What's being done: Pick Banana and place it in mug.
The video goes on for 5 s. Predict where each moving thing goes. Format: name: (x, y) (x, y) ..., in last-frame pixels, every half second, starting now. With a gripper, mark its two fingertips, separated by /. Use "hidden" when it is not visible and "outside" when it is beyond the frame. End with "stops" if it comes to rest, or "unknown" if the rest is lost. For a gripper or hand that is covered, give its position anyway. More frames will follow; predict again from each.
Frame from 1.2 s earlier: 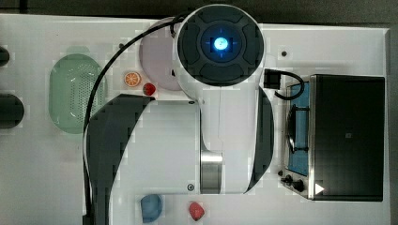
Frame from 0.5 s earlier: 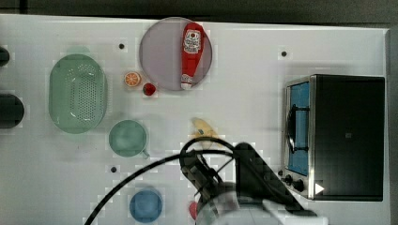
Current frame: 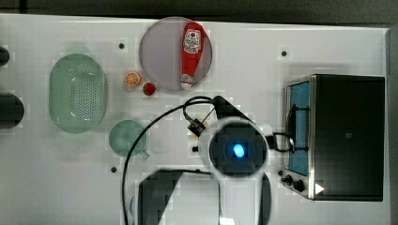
yellow peeled banana: (205, 132) (205, 132) (205, 132) (205, 132) hidden (206, 133) hidden (121, 170) hidden hidden hidden
gripper: (230, 157)/(202, 134) (225, 151)/(199, 140) (225, 142)/(199, 138) (223, 142)/(202, 139) (213, 135)/(203, 134) (223, 137)/(209, 135) (198, 134)/(179, 132) (128, 170)/(113, 167) (115, 158)/(102, 153) (130, 157)/(117, 150) (142, 149)/(119, 132)

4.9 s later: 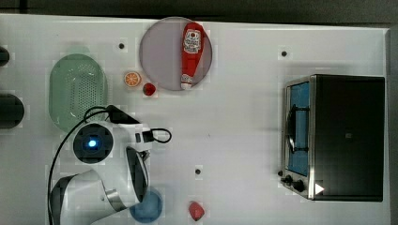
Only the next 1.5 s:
gripper: (139, 151)/(116, 136) (148, 147)/(124, 128) (190, 131)/(162, 97) (241, 139)/(218, 99)

